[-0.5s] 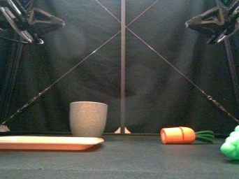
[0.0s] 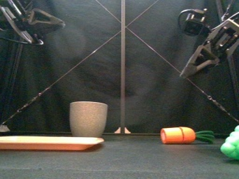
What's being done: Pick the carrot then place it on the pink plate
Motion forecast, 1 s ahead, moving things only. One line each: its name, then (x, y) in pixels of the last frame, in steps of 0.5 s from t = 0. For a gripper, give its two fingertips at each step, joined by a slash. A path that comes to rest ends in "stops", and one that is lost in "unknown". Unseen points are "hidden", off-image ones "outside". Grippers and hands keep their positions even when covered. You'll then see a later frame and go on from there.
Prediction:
right gripper: (181, 75)/(183, 77) (185, 96)/(179, 101) (188, 120)/(182, 122)

